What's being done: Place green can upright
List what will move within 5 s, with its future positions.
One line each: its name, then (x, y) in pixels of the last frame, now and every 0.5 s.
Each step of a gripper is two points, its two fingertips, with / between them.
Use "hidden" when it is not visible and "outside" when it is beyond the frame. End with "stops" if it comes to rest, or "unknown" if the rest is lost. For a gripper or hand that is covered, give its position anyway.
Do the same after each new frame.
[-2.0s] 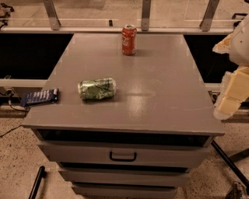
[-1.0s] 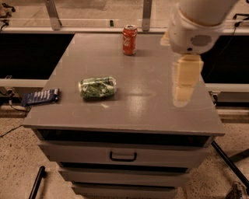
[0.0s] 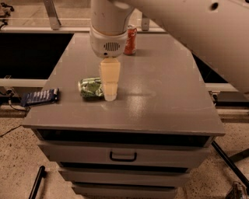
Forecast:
green can: (97, 89) (97, 89) (97, 89) (97, 89) (97, 89) (98, 88) (98, 86) (96, 71) (94, 66) (92, 66) (89, 72)
robot gripper: (110, 99)/(106, 45) (100, 102)/(98, 51) (92, 105)/(91, 55) (90, 105)/(88, 66) (88, 105)/(86, 77) (87, 103)/(85, 83) (87, 99)/(85, 80) (83, 82)/(83, 64) (82, 77)/(82, 59) (79, 75)/(81, 57) (77, 80)/(81, 60)

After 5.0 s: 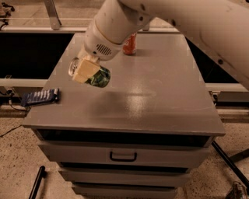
green can: (89, 72) (92, 67) (91, 65) (87, 65) (87, 66) (89, 67) (89, 68) (89, 61) (91, 51) (97, 50) (102, 52)
robot gripper: (77, 80)/(81, 60) (78, 74)/(83, 55) (77, 70)/(83, 52) (73, 67)/(78, 49) (73, 65)/(78, 50) (76, 64)/(81, 51) (77, 64)/(82, 52) (78, 55)/(83, 44) (81, 44)/(85, 35) (87, 42)/(90, 34) (93, 43)/(96, 36)

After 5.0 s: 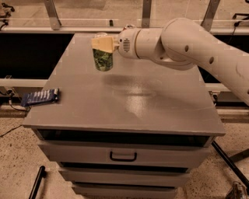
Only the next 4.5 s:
green can: (102, 52) (108, 55) (118, 57) (137, 62) (142, 65) (142, 66) (145, 68) (147, 71) stops
robot gripper: (93, 43)/(96, 36) (98, 47)/(101, 39) (109, 51)/(110, 42) (127, 57)/(129, 46) (132, 59)/(134, 49) (133, 60)/(135, 50) (137, 60)/(138, 52) (139, 65)/(141, 55) (137, 69)/(141, 56) (136, 72)/(140, 57)

